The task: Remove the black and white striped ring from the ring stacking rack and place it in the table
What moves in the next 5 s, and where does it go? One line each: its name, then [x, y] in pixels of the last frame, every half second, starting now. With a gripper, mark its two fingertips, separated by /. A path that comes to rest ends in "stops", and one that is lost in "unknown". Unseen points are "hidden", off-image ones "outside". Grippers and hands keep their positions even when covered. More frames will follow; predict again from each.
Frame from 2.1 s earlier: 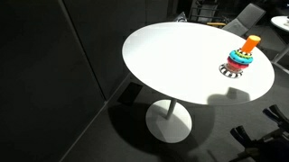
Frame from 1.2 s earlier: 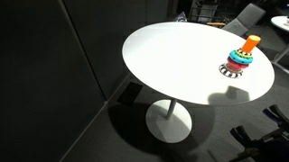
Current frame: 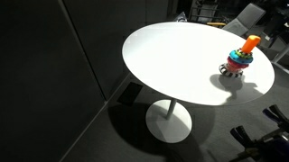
gripper: outside/[268, 46] outside/[261, 43] outside/[261, 44] [274, 47]/[249, 48] [266, 51]/[242, 51] [264, 53]/[241, 53] [260, 53]/[238, 53] [257, 54]/[236, 53] [251, 54]/[239, 54] [247, 48]/[246, 48] [251, 44]/[244, 44]

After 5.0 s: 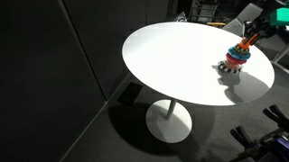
black and white striped ring: [242, 49] [244, 49] [245, 49] [246, 50] [246, 50] [246, 50] [247, 50] [247, 50] stops
colorful ring stacking rack: [238, 55] [239, 55] [240, 55] [241, 55] stops
gripper: [251, 44]/[244, 44] [259, 45]/[239, 44] [261, 48]/[238, 48] [263, 50]/[240, 50] [264, 50]/[241, 50] [262, 50]/[240, 48] [262, 50]/[240, 48] [261, 50]/[240, 48] [256, 50]/[241, 48] stops

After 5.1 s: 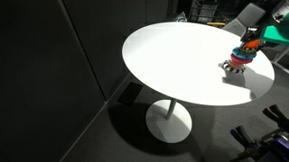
black and white striped ring: [249, 49] [248, 50] [248, 50] [248, 50] [248, 51] [248, 51] [247, 51] [246, 50] [246, 48] [249, 38] [256, 32]
gripper: [256, 50]/[242, 47] [258, 51]/[240, 47] [259, 51]/[238, 47] [258, 51]/[237, 47] [257, 51]/[236, 47] [257, 52]/[236, 47] [255, 52]/[237, 49] [253, 52]/[238, 49] [253, 50]/[239, 47] [256, 42]/[242, 39] [262, 32]/[247, 28]

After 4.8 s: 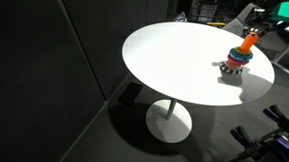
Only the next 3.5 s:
black and white striped ring: [252, 31] [261, 33] [271, 35] [275, 43] [273, 54] [271, 61] [267, 67] [264, 73]
gripper: [260, 36]/[245, 33] [269, 30]/[253, 26] [285, 34]/[267, 30] [287, 47]/[270, 44] [286, 57]/[269, 55] [286, 59]/[262, 57] [283, 60]/[259, 58] [275, 63]/[252, 62]

